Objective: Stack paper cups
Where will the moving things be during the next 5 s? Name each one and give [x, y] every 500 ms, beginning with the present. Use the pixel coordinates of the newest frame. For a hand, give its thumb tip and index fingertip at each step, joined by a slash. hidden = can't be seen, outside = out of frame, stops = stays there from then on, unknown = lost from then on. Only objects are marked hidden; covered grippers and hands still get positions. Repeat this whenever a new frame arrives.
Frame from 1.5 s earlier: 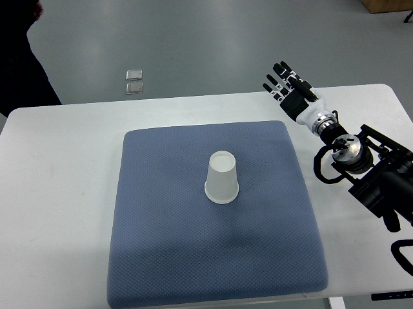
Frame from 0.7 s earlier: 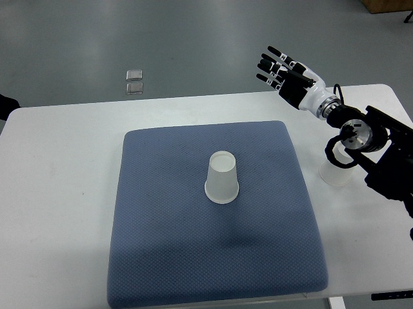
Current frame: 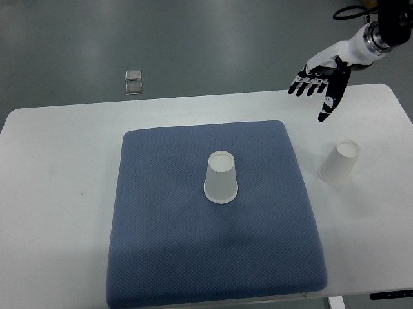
white paper cup: [339, 164] [339, 164] [339, 164] [339, 164] [339, 164] [339, 164] [339, 164] [339, 163] [338, 161] [330, 142] [317, 112]
black and white robot hand: [321, 120]/[298, 95] [341, 119]/[311, 94] [361, 117]/[323, 94] [372, 128]/[332, 106] [369, 146]/[334, 123] [363, 157]/[333, 132] [358, 164]/[333, 137] [352, 167]/[331, 139] [353, 166]/[336, 139] [347, 147]/[328, 120] [336, 115]/[311, 88]

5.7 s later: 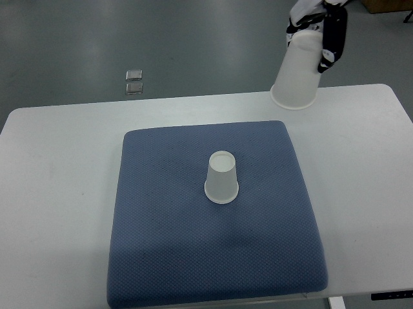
white paper cup: [299, 71] [249, 101] [219, 123] [223, 132] [228, 139] [225, 142] [224, 145] [224, 150] [223, 163] [222, 175] [222, 175]
black and white robot hand: [321, 71]/[288, 42] [268, 101]/[237, 72] [237, 123]/[207, 94] [240, 133]/[213, 103] [246, 141]/[220, 111] [242, 143]/[218, 112] [241, 147]/[217, 117] [242, 153]/[218, 122] [244, 157]/[221, 130] [245, 149]/[222, 126] [243, 86]/[228, 58]

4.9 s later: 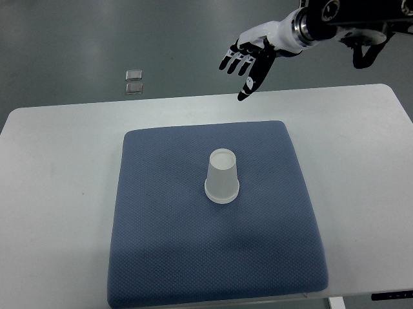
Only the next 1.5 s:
black and white robot hand: [240, 99]/[221, 69] [255, 27]/[263, 6] [290, 38]/[293, 42] [289, 57]/[284, 63]

